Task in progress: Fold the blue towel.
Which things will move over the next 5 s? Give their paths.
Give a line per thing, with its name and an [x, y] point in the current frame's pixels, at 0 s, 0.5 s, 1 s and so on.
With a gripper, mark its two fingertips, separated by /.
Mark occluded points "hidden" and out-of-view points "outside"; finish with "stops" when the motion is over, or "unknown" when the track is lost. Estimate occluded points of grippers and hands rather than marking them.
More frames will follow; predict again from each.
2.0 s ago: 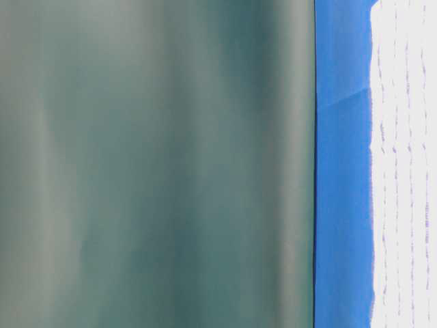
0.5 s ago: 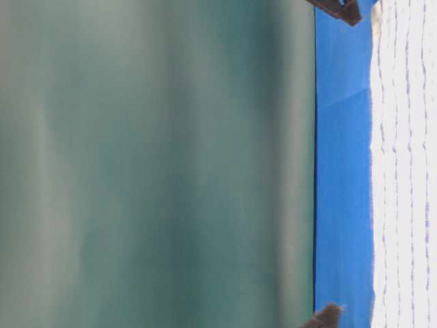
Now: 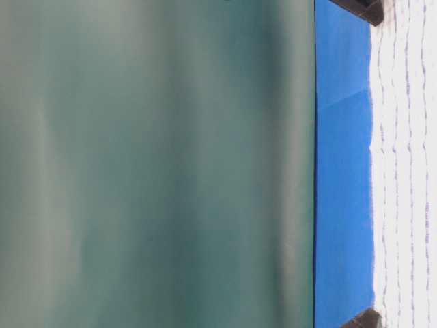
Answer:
blue-striped white towel: [406, 164] [405, 164] [400, 165] [403, 169] [407, 173] [416, 147] [427, 111] [436, 82] [436, 82] [436, 82] [434, 85]
left gripper: [371, 309]/[380, 315] [374, 310]/[380, 315] [342, 310]/[349, 315] outside outside outside outside outside outside outside outside
right gripper: [376, 25]/[382, 20] [374, 27]/[380, 23] [344, 31]/[351, 27] outside outside outside outside outside outside outside outside

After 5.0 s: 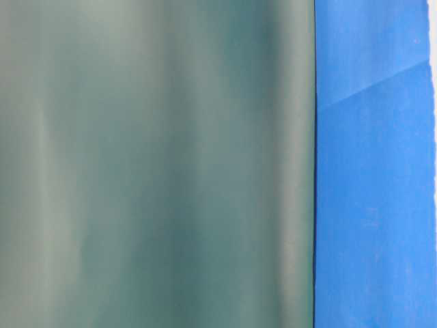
blue-striped white towel: [434, 85] [417, 161] [386, 167] [368, 175] [371, 152] [379, 119] [387, 86] [385, 108] [379, 146] [394, 165] [395, 166]
left gripper: outside outside outside [299, 286]/[309, 294] [323, 214]/[333, 221] [354, 121]/[365, 127] [385, 29]/[396, 33] [405, 58]/[416, 63] [423, 124]/[434, 130] [318, 227]/[331, 236] [221, 239]/[234, 245]
right gripper: outside outside outside [265, 78]/[271, 73] [266, 94]/[271, 89] [267, 114]/[272, 109] [267, 134]/[272, 130] [276, 154]/[281, 150] [286, 174]/[292, 169] [274, 171]/[279, 167] [249, 118]/[255, 113]

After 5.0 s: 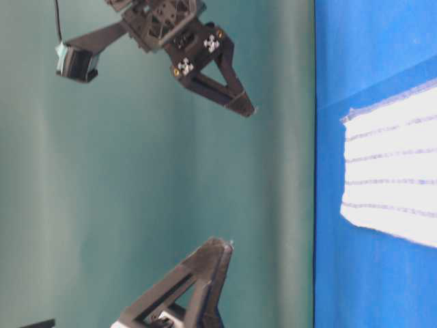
blue-striped white towel: [395, 166] [395, 166] [395, 166] [393, 166] [388, 166] [384, 166] [381, 166] [380, 166] [387, 165] [400, 163] [413, 161]
left gripper: [217, 239]/[230, 245] [262, 223]/[272, 228] [308, 208]/[315, 212] [332, 197]/[337, 201] [325, 196]/[331, 200] [319, 194]/[324, 198] [321, 197]/[327, 202] [329, 204]/[336, 208] [353, 212]/[362, 217] [388, 221]/[398, 227] [423, 230]/[434, 236]
right gripper: [248, 115]/[254, 111] [287, 121]/[293, 117] [326, 127]/[332, 123] [347, 130]/[352, 126] [339, 130]/[345, 126] [332, 130]/[337, 126] [335, 121]/[341, 117] [345, 106]/[352, 101] [367, 96]/[375, 90] [397, 88]/[405, 81] [426, 80]/[436, 72]

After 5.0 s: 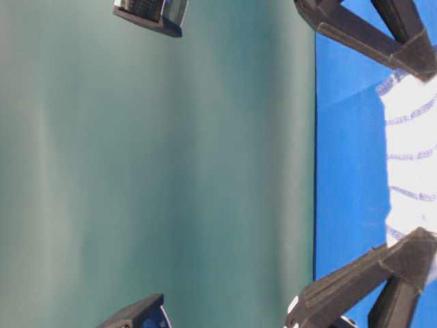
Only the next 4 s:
blue-striped white towel: [413, 161] [422, 168] stops
left gripper: [423, 230]/[434, 236] [420, 233]/[436, 249] [307, 249]/[320, 291] outside outside outside outside outside outside
right gripper: [426, 80]/[436, 72] [413, 79]/[436, 71] [296, 82]/[314, 59] [149, 18]/[161, 11] outside outside outside outside outside

